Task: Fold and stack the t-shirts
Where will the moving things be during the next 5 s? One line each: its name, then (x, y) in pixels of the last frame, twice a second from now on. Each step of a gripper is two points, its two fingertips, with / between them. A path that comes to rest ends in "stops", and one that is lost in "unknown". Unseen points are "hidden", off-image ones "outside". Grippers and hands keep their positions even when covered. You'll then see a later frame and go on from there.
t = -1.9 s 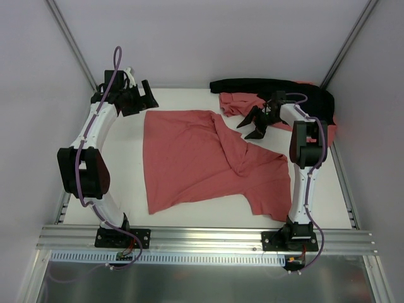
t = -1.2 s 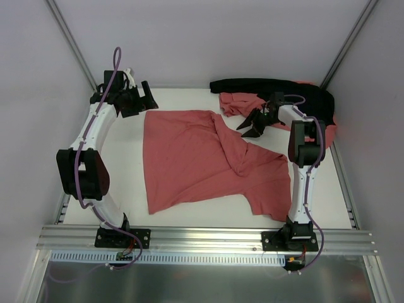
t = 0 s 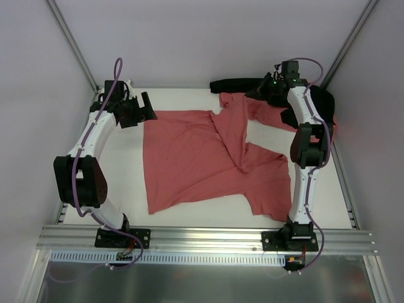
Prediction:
salmon red t-shirt: (211, 159) (213, 155) (216, 153) (217, 154) (217, 155) (217, 155) (217, 155) (217, 155) (216, 154) (215, 153) (213, 150)
robot's left gripper: (137, 124)/(156, 118) (138, 123)/(157, 117) (139, 124)/(157, 118) (147, 126)/(164, 121) (148, 100)/(164, 95) (148, 109)/(162, 103) (152, 114)/(166, 106) (159, 115)/(166, 110) (163, 115)/(163, 114) (153, 113)/(153, 113) (152, 108)/(153, 108)
robot's right gripper: (246, 96)/(246, 96) (265, 85)/(265, 85) (272, 77)/(272, 77) (267, 92)/(267, 92) (266, 92)/(266, 92) (266, 92)/(266, 92) (267, 92)/(267, 92) (267, 92)/(267, 92) (267, 92)/(267, 92) (267, 90)/(267, 90) (268, 79)/(268, 79)

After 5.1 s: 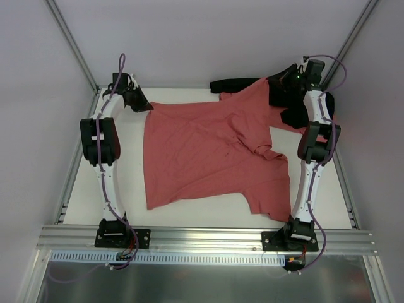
salmon red t-shirt: (213, 150) (212, 144) (209, 137) (209, 146) (209, 146) (209, 146) (209, 149) (210, 156) stops
robot's left gripper: (152, 108)/(153, 108) (147, 99)/(148, 99) (143, 94)/(143, 93) (132, 94)/(149, 88) (167, 141)/(182, 134) (171, 154)/(187, 146) (169, 164)/(186, 157) (161, 181)/(179, 174) (150, 163)/(170, 157) (154, 133)/(171, 124) (161, 120)/(177, 112)
robot's right gripper: (268, 79)/(268, 79) (272, 73)/(272, 73) (275, 61)/(278, 67) (282, 67)/(293, 78) (240, 124)/(254, 134) (230, 145)/(246, 153) (232, 158)/(249, 166) (237, 181)/(254, 190) (240, 149)/(258, 156) (240, 92)/(253, 104) (259, 78)/(262, 93)

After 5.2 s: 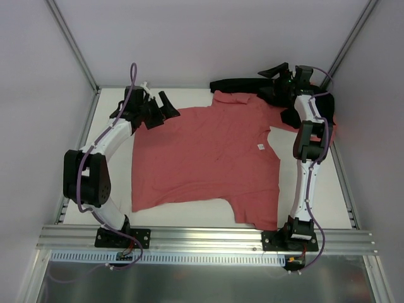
robot's left gripper: (163, 122)/(179, 114) (165, 122)/(180, 114) (165, 123)/(180, 115) (165, 124)/(181, 116) (165, 122)/(181, 114) (166, 121)/(181, 114) (166, 121)/(181, 114) (166, 121)/(181, 114) (157, 122)/(172, 114) (125, 115)/(141, 104) (134, 115)/(146, 105)
robot's right gripper: (259, 74)/(260, 89) (251, 88)/(253, 103) (249, 90)/(252, 105) (252, 77)/(254, 91) (251, 84)/(252, 99) (246, 85)/(248, 99) (246, 94)/(247, 100) (246, 97)/(246, 97) (246, 86)/(246, 86) (245, 90)/(245, 90) (245, 91)/(245, 91)

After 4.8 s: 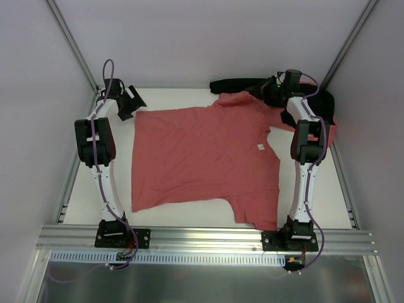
salmon red t-shirt: (209, 158) (209, 158) (209, 159) (208, 162) (207, 166) (207, 168) (208, 169) (208, 170) stops
robot's left gripper: (133, 116)/(146, 105) (138, 115)/(145, 109) (144, 114)/(145, 113) (142, 104)/(142, 104) (142, 108)/(142, 108) (144, 116)/(144, 116) (145, 121)/(145, 120) (146, 131)/(146, 131) (149, 142)/(149, 142) (148, 158)/(149, 158) (136, 160)/(136, 160)
robot's right gripper: (245, 90)/(245, 90) (245, 92)/(245, 92) (247, 92)/(247, 92) (248, 92)/(248, 92) (258, 106)/(258, 106) (257, 135)/(257, 135) (254, 139)/(265, 155) (252, 122)/(263, 137) (252, 118)/(263, 133) stops

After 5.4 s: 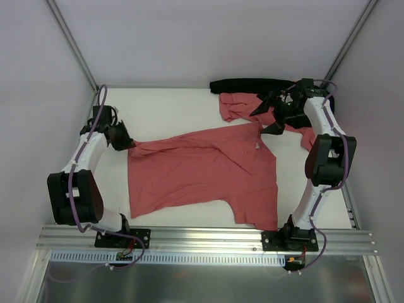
salmon red t-shirt: (207, 173) (207, 173) (207, 173) (207, 173) (207, 173) (206, 172) (197, 170) (200, 172) stops
robot's left gripper: (134, 145)/(134, 145) (131, 155)/(148, 146) (128, 157)/(146, 147) (125, 159)/(142, 147) (134, 159)/(135, 158) (130, 145)/(130, 145) (131, 110)/(132, 110) (141, 142)/(142, 142) (126, 167)/(144, 159) (125, 165)/(143, 154) (134, 168)/(149, 156)
robot's right gripper: (250, 116)/(260, 132) (250, 114)/(260, 130) (248, 111)/(258, 127) (248, 111)/(258, 127) (249, 111)/(258, 127) (249, 111)/(258, 127) (249, 111)/(258, 127) (249, 111)/(258, 127) (249, 106)/(259, 122) stops

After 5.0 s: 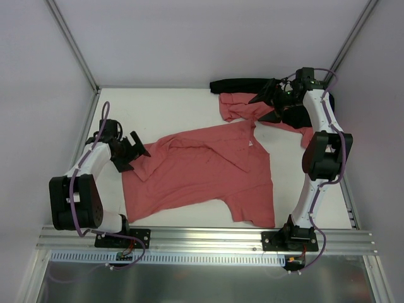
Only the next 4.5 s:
robot's left gripper: (133, 167)/(149, 155) (136, 177)/(151, 164) (142, 177)/(149, 171) (144, 171)/(144, 171) (133, 167)/(134, 167) (124, 171)/(125, 171) (114, 178)/(135, 171) (119, 163)/(139, 154) (131, 140)/(148, 129) (134, 137)/(150, 126)
robot's right gripper: (249, 103)/(259, 120) (249, 104)/(258, 120) (249, 106)/(258, 122) (249, 107)/(258, 123) (249, 107)/(258, 123) (249, 106)/(258, 123) (250, 106)/(259, 123) (250, 110)/(260, 126) (242, 126)/(251, 141) (238, 131)/(244, 141)

